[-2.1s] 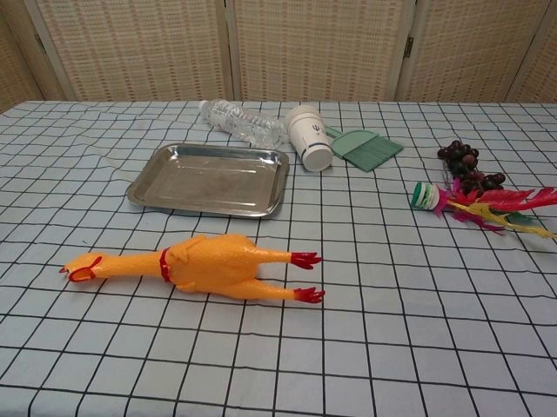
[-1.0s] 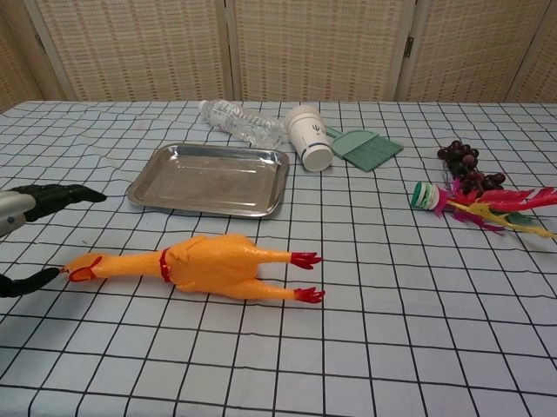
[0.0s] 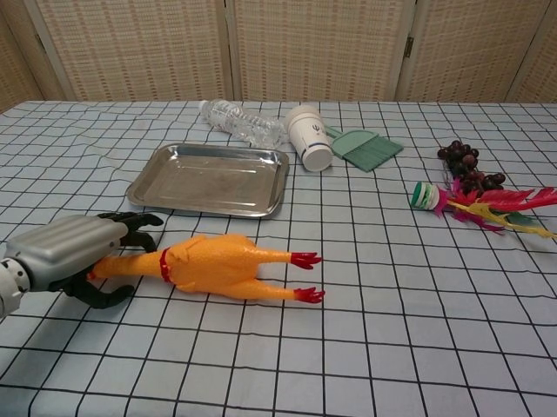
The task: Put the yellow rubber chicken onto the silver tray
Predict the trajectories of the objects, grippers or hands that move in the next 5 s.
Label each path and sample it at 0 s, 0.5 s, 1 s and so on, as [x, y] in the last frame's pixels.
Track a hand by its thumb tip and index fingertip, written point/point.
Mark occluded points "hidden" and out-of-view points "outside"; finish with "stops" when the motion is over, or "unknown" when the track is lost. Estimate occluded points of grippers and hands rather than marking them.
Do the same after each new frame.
yellow rubber chicken: [202, 267] [207, 265] [213, 263] [218, 199] [245, 214] [265, 211] [268, 205] [260, 193] [255, 191] [265, 215] [259, 215]
left robot hand: [132, 289]/[162, 222] [136, 263]/[145, 239] [141, 261]/[148, 236] [139, 235]/[144, 208] [162, 240]/[170, 214] [178, 237]/[185, 211] [183, 232]/[190, 206] [182, 230]/[190, 208] [174, 233]/[190, 209] [160, 246]/[190, 203] [162, 237]/[185, 200]
right robot hand: outside outside outside outside [477, 222]/[407, 101] [333, 242]/[272, 136] [275, 242]/[243, 156] [256, 219]/[240, 158] [255, 213]/[231, 144] [279, 242]/[229, 141] [287, 248]/[232, 144]

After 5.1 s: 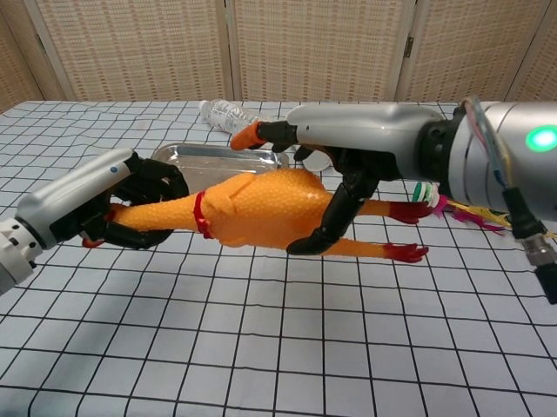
yellow rubber chicken: [258, 215] [252, 205] [251, 204] [249, 219] [223, 192] [205, 160] [218, 152] [218, 154] [218, 159] [218, 162] [211, 164]
left robot hand: [162, 235]/[184, 200] [165, 233]/[183, 198] [167, 229]/[183, 198] [157, 225]/[178, 198] [140, 203]/[159, 176] [136, 174]/[147, 149] [155, 162]/[163, 141] [161, 163]/[170, 131] [167, 166]/[180, 116] [169, 169]/[184, 122] [166, 174]/[182, 136]
right robot hand: [288, 249]/[232, 145] [268, 225]/[237, 166] [267, 220]/[237, 168] [293, 243]/[246, 162] [351, 224]/[279, 99] [442, 194]/[364, 59] [476, 210]/[399, 89] [473, 208]/[399, 89] [481, 200]/[407, 78] [488, 193]/[414, 70] [497, 186]/[421, 60]

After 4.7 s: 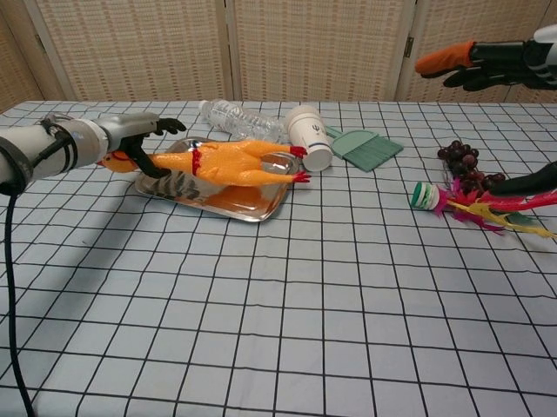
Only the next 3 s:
yellow rubber chicken: [218, 162] [207, 165] [210, 163] [208, 173] [207, 177] stops
left robot hand: [170, 172]/[185, 129] [163, 176]/[180, 141] [168, 169]/[181, 132] [166, 184]/[183, 149] [83, 161]/[107, 102] [23, 140]/[50, 63] outside
right robot hand: [489, 190]/[416, 67] [501, 184]/[424, 56] [507, 184]/[429, 55] [509, 189]/[428, 58] [536, 198]/[460, 66] [555, 204]/[484, 72] outside

